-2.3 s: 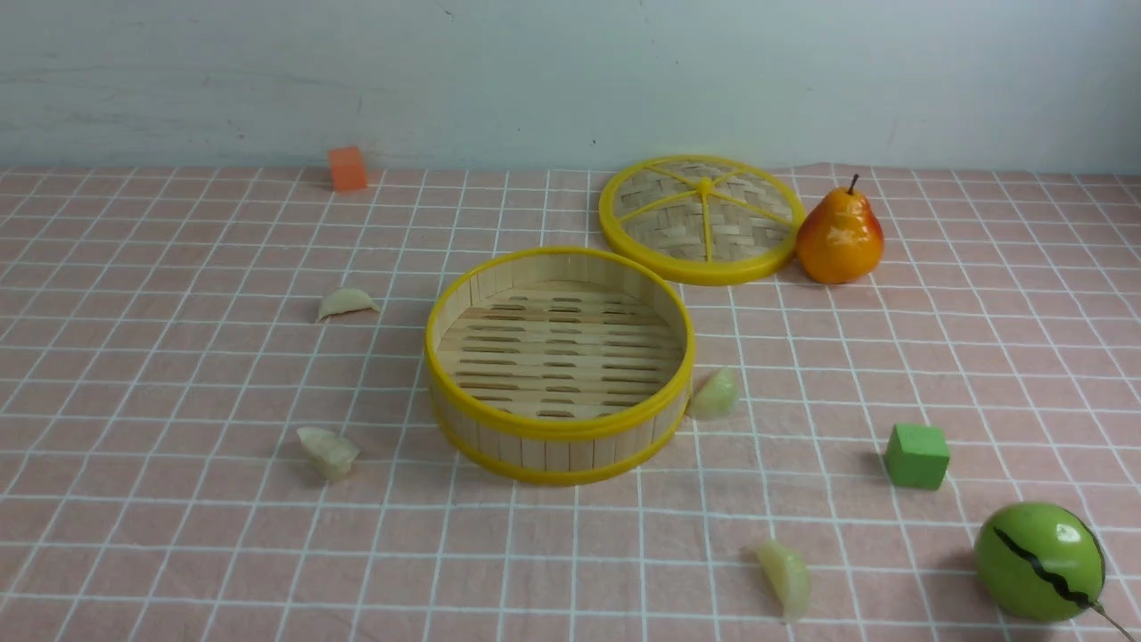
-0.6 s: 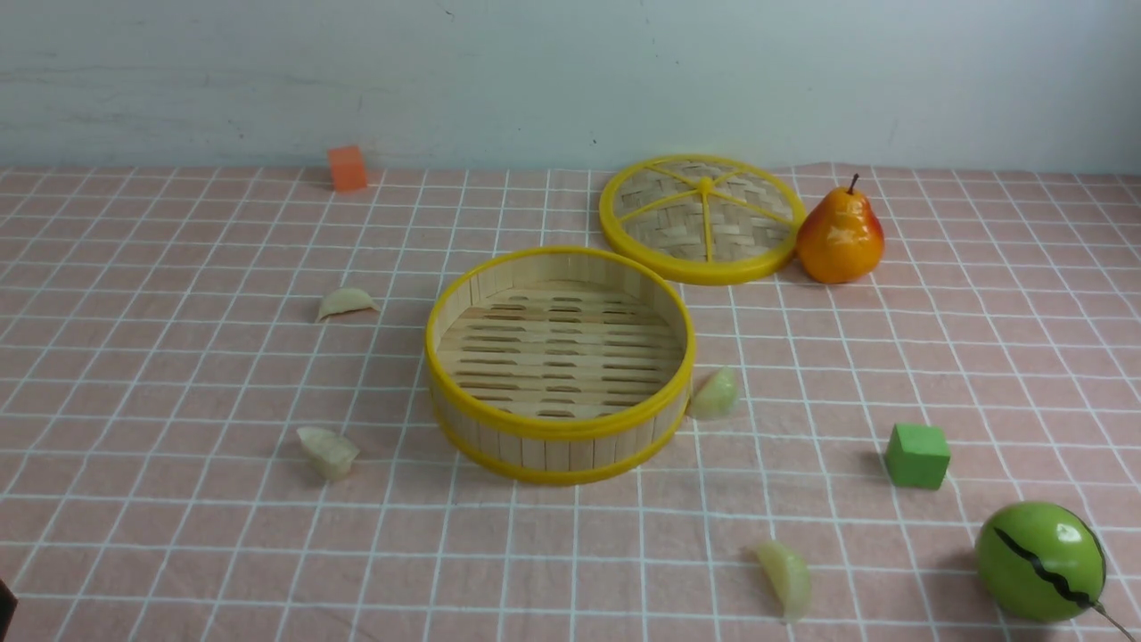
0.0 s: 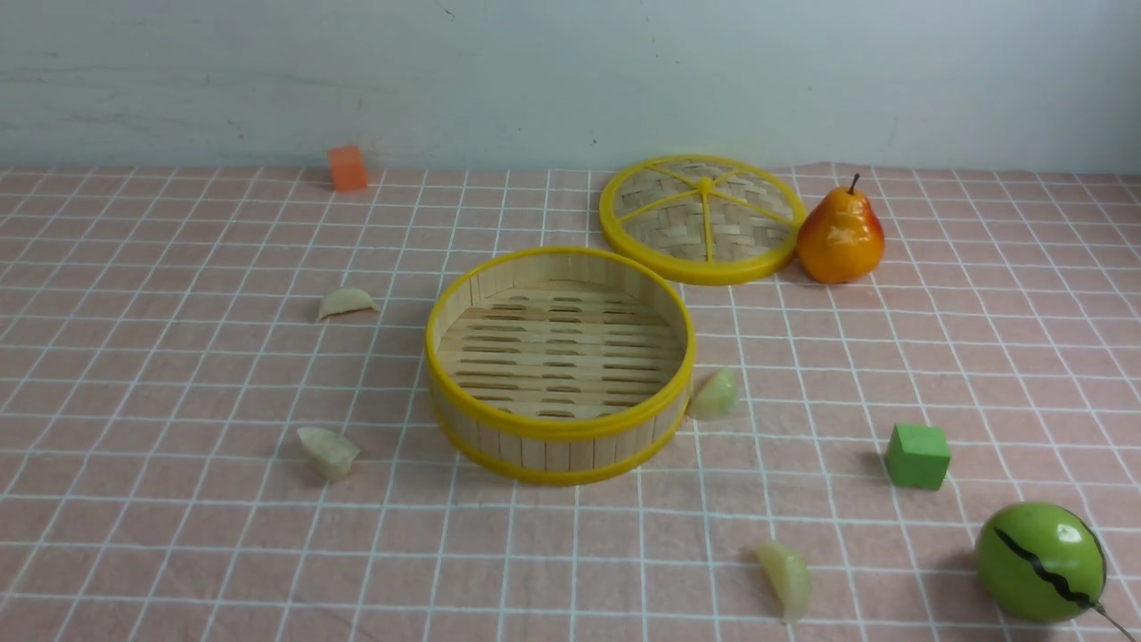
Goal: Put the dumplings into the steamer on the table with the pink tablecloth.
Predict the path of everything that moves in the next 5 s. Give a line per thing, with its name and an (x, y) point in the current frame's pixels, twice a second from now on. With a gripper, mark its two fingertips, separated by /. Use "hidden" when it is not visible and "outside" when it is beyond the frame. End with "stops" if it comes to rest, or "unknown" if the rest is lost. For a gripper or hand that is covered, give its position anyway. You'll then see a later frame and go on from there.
white dumpling: (348, 303) (348, 303) (348, 303) (348, 303) (348, 303) (348, 303) (344, 302) (366, 266) (475, 279) (503, 326) (505, 325)
robot's left gripper: outside outside (217, 279)/(217, 279) (233, 107)/(233, 107) (258, 294)/(258, 294) (320, 255)/(375, 282) (336, 302)/(368, 310) (340, 259)/(364, 259) (492, 307)/(516, 309) (477, 320)/(535, 320) (280, 359)/(358, 363)
robot's right gripper: outside outside (1035, 501)/(1038, 500) (925, 537)/(927, 535) (901, 510)/(903, 508) (888, 507)/(890, 505) (882, 501)/(885, 500) (878, 503)/(881, 501) (873, 503)/(876, 501) (871, 504)/(875, 501) (866, 516)/(871, 513)

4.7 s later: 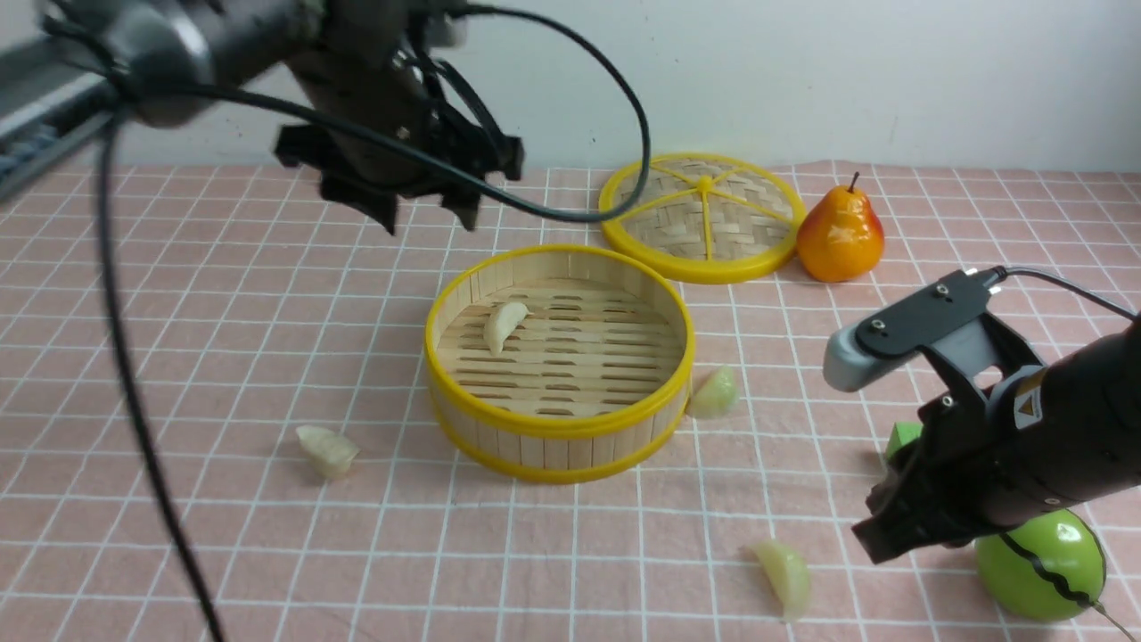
white dumpling: (326, 451) (326, 451) hidden hidden hidden (524, 387) (521, 387) (508, 387) stops
pale green dumpling: (715, 394) (715, 394) (715, 394) (715, 394) (715, 394) (715, 394) (715, 394) (715, 394) (714, 394) (712, 394) (689, 341)
robot's left gripper: (413, 222)/(483, 226) (275, 404)/(348, 389) (300, 466)/(366, 449) (328, 422)/(374, 416) (502, 361)/(541, 371) (501, 312)/(571, 331) (493, 290)/(524, 296) (425, 311)/(428, 311) (301, 64)/(307, 64) outside outside
robot's right gripper: (874, 511)/(879, 508) (865, 517)/(870, 513) (863, 517)/(869, 513) (861, 515)/(869, 510) (857, 508)/(865, 504) (855, 508)/(863, 503) (852, 508)/(861, 503) (851, 512)/(860, 507) (756, 403)/(800, 399) (687, 374)/(732, 382) (711, 393)/(731, 390)

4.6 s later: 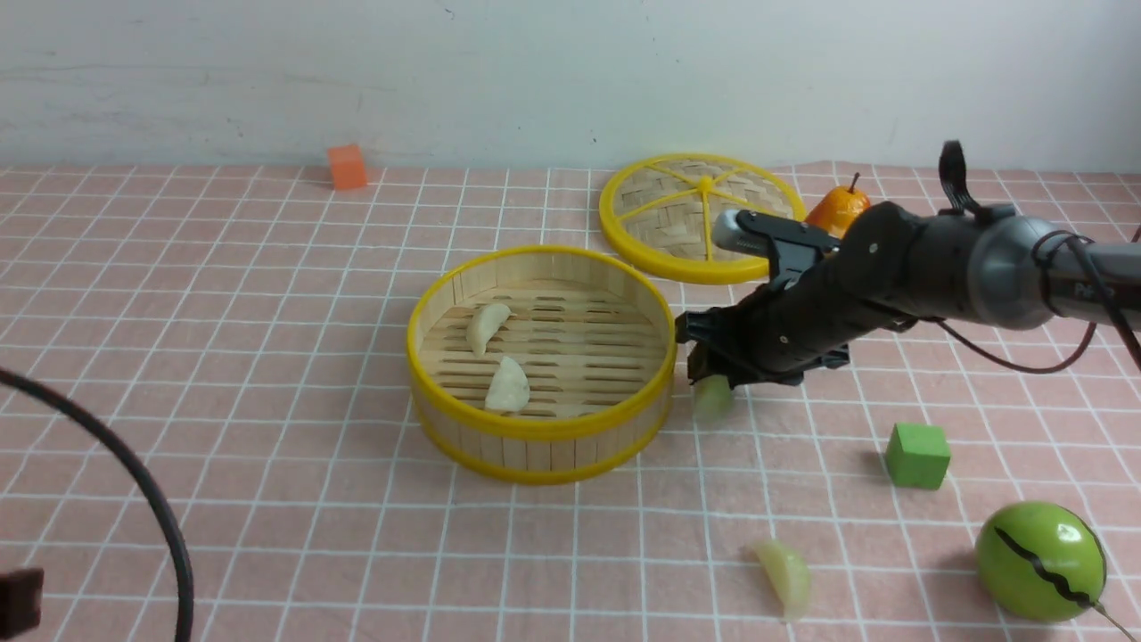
pale green dumpling: (711, 394) (683, 328) (655, 261) (631, 276) (608, 312) (597, 328) (597, 328) (597, 328) hidden (597, 328) (597, 328)
pale green dumpling: (783, 578) (783, 578) (783, 578) (783, 578) (783, 578) (783, 578) (784, 533) (664, 358) (590, 380) stops
robot's left gripper: outside outside outside (17, 534)/(18, 534) (8, 547)/(9, 547) (62, 538)/(65, 538) (61, 533)/(67, 532) (62, 531)/(70, 530) (33, 537)/(44, 536) stops
robot's right gripper: (689, 375)/(729, 381) (717, 400)/(736, 395) (675, 254)/(692, 248) (575, 305)/(590, 297) (566, 256)/(622, 226) (746, 474)/(807, 449) (761, 582)/(796, 565) (615, 309)/(643, 292) (571, 368)/(616, 327) (840, 124)/(866, 109) (965, 590)/(965, 590)

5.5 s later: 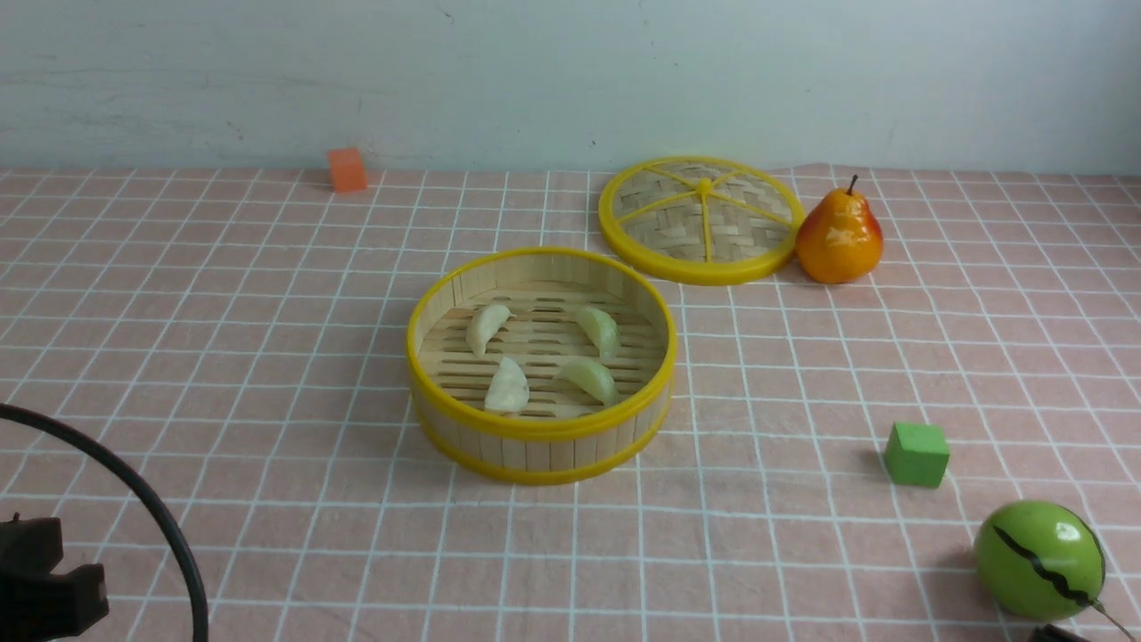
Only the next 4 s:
robot's left gripper: (28, 538)/(47, 537) (27, 539)/(49, 537) (26, 538)/(49, 537) outside outside outside stops

